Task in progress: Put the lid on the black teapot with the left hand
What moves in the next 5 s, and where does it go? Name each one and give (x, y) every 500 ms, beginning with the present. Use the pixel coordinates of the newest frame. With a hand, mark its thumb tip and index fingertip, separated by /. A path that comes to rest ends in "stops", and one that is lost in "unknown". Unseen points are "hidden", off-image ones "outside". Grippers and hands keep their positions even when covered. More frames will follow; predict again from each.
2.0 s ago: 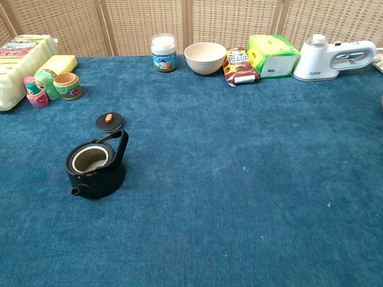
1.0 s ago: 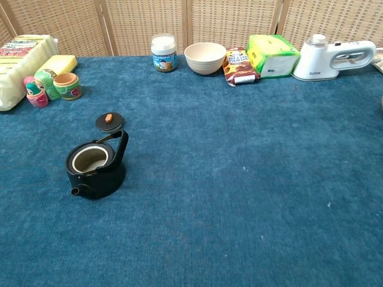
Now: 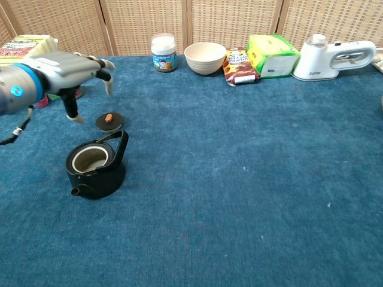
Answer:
black teapot lid with orange knob: (109, 122) (109, 122) (109, 122) (109, 122) (109, 122) (108, 121) (106, 109) (86, 93) (62, 105) (67, 136) (85, 146)
left robot hand: (83, 121)/(109, 94) (91, 128)/(117, 102) (97, 132)/(122, 108) (98, 133)/(122, 111) (97, 131)/(119, 113) (95, 129)/(118, 113) (93, 117)/(117, 100) (72, 102)/(98, 81) (44, 117)/(76, 92) (48, 148)/(83, 122) (66, 157)/(101, 132)

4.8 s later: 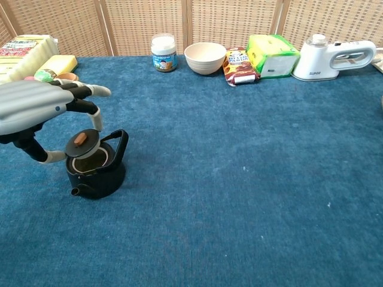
black teapot lid with orange knob: (83, 143) (87, 149) (86, 154) (87, 158) (87, 158) (87, 158) (88, 158) (89, 157) stops
left robot hand: (65, 155)/(99, 130) (69, 160)/(105, 136) (66, 164)/(102, 140) (61, 176)/(101, 142) (58, 164)/(105, 117) (63, 162)/(109, 112) (67, 162)/(114, 113) (68, 160)/(117, 114) (69, 154)/(116, 104) (77, 154)/(121, 105) (76, 158)/(119, 111)

